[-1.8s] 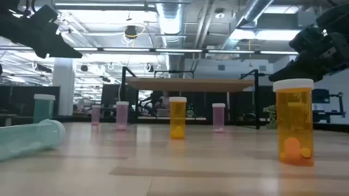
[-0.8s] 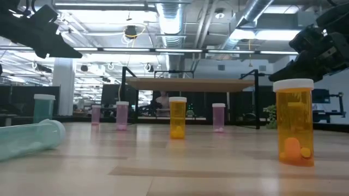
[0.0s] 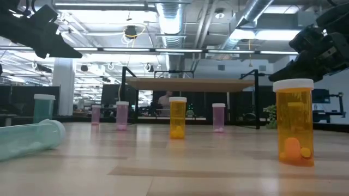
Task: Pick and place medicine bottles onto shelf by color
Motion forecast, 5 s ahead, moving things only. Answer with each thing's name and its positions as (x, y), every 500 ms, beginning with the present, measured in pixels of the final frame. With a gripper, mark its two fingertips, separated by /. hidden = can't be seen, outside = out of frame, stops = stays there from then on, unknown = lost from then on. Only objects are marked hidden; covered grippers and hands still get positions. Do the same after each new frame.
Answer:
robot's left gripper: (82, 58)/(82, 58) (83, 54)/(83, 54) (85, 39)/(85, 39) (91, 8)/(91, 8) (98, 56)/(99, 55) (91, 75)/(101, 75) (86, 96)/(97, 95) (91, 102)/(101, 100) (94, 110)/(102, 110) stops

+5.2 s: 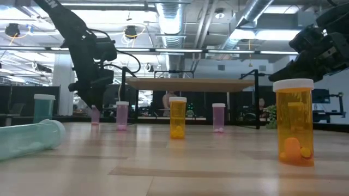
small pink pill bottle: (95, 114) (96, 112) (97, 107) (103, 79) (118, 55) (135, 56) (147, 63) (151, 72) stops
robot's left gripper: (95, 111)/(100, 111) (95, 111)/(99, 111) (96, 105)/(99, 105) (101, 74)/(105, 74) (119, 50)/(122, 49) (138, 52)/(141, 51) (147, 63)/(150, 62) (150, 70)/(152, 69) (149, 74)/(151, 73) stops

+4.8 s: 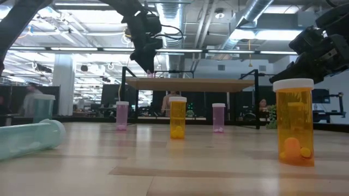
robot's left gripper: (149, 74)/(152, 73) (147, 75)/(151, 74) (146, 70)/(149, 69) (146, 38)/(149, 35) (146, 16)/(149, 13) outside (124, 23)/(125, 17) (114, 30)/(114, 24) (115, 66)/(115, 61) (126, 46)/(127, 41) (124, 45)/(124, 40)
robot's right gripper: (271, 82)/(269, 83) (271, 82)/(269, 83) (271, 82)/(269, 83) (271, 82)/(269, 83) (271, 82)/(269, 83) (265, 63)/(264, 65) (259, 38)/(258, 40) (261, 29)/(258, 36) (246, 32)/(242, 43) (229, 73)/(227, 79) (224, 104)/(223, 107)

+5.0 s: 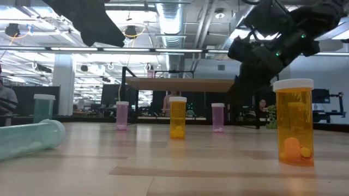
pink pill bottle: (218, 118) (218, 118) (218, 118) (218, 118) (219, 118) (210, 101) (193, 71) (184, 56) (182, 54) (179, 46) (178, 43)
robot's left gripper: (124, 45)/(124, 40) (125, 44)/(126, 39) (125, 44)/(126, 39) (125, 48)/(126, 44) (125, 48)/(126, 43) (131, 40)/(132, 36) (135, 49)/(138, 42) (165, 61)/(170, 54) (170, 60)/(176, 53) (141, 50)/(147, 46) (148, 37)/(153, 30)
robot's right gripper: (224, 104)/(223, 107) (223, 104)/(222, 109) (215, 105)/(215, 109) (213, 114)/(213, 116) (215, 116)/(215, 117) (209, 97)/(208, 99) (187, 59)/(187, 63) (180, 45)/(181, 51) (180, 45)/(180, 50) (175, 41)/(177, 45) (176, 38)/(177, 43)

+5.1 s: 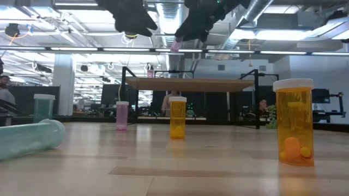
robot's left gripper: (152, 36)/(157, 31) (147, 39)/(152, 38) (168, 46)/(173, 43) (174, 48)/(179, 45) (176, 52)/(179, 50) stops

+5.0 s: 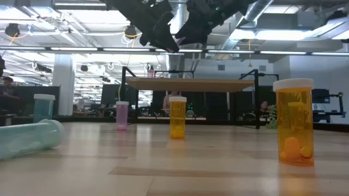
pink pill bottle: (176, 44) (176, 44) (174, 44) (170, 41) (152, 51) (145, 53) (149, 50) (154, 58) (154, 55) (155, 52) (157, 50)
robot's left gripper: (174, 52)/(177, 52) (175, 52)/(177, 51) (173, 52)/(175, 51) (169, 51)/(173, 50) (151, 60)/(155, 59) (148, 60)/(152, 59) (150, 60)/(154, 59) (151, 68)/(156, 67) (151, 64)/(155, 64) (154, 56)/(159, 56) (169, 50)/(173, 50)
robot's right gripper: (175, 36)/(177, 44) (176, 39)/(178, 46) (187, 35)/(188, 42) (194, 42)/(195, 49) (193, 41)/(193, 48) (195, 28)/(196, 36) (194, 24)/(194, 33) (195, 26)/(195, 34) (195, 26)/(195, 34) (192, 19)/(194, 27) (194, 25)/(194, 33)

